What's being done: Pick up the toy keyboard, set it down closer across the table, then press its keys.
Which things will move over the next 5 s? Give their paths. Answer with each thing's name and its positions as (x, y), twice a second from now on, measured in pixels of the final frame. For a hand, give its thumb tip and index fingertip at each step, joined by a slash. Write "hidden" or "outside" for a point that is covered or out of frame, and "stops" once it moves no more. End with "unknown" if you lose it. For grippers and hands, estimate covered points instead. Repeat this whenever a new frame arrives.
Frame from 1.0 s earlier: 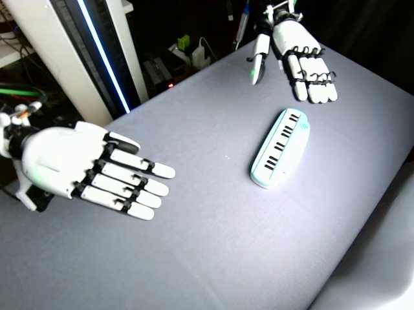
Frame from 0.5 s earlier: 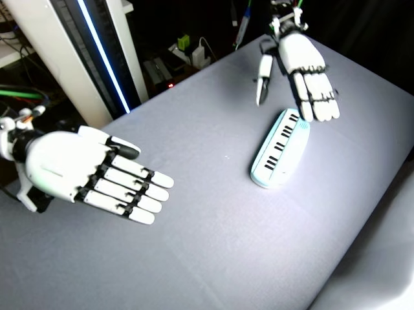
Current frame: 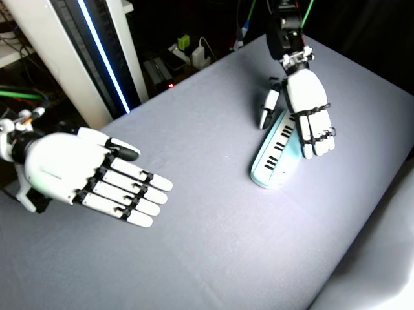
light blue toy keyboard: (281, 149) (281, 149) (279, 146) (264, 144) (217, 160) (192, 182) stops
left robot hand: (139, 155)/(171, 187) (137, 157)/(169, 189) (136, 158)/(168, 190) (136, 154)/(168, 184) (136, 139)/(168, 166) (135, 132)/(168, 159) (135, 129)/(170, 151) (145, 134)/(181, 159) (166, 149)/(204, 176) (164, 146)/(204, 170) (154, 152)/(188, 182)
right robot hand: (262, 129)/(309, 158) (263, 134)/(309, 164) (262, 132)/(303, 162) (251, 129)/(285, 161) (213, 140)/(234, 181) (194, 154)/(210, 200) (211, 139)/(240, 180) (241, 117)/(283, 145) (265, 95)/(316, 109) (268, 95)/(318, 106) (270, 94)/(321, 103)

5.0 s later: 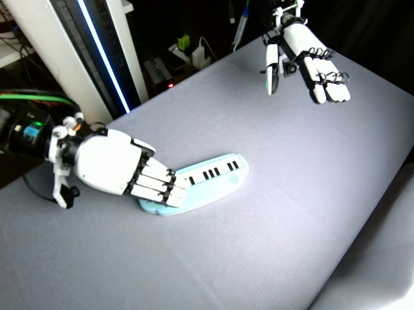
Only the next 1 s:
left robot hand: (154, 152)/(188, 182) (140, 137)/(175, 160) (127, 122)/(161, 138)
right robot hand: (270, 94)/(321, 103) (271, 78)/(333, 81) (271, 61)/(346, 59)

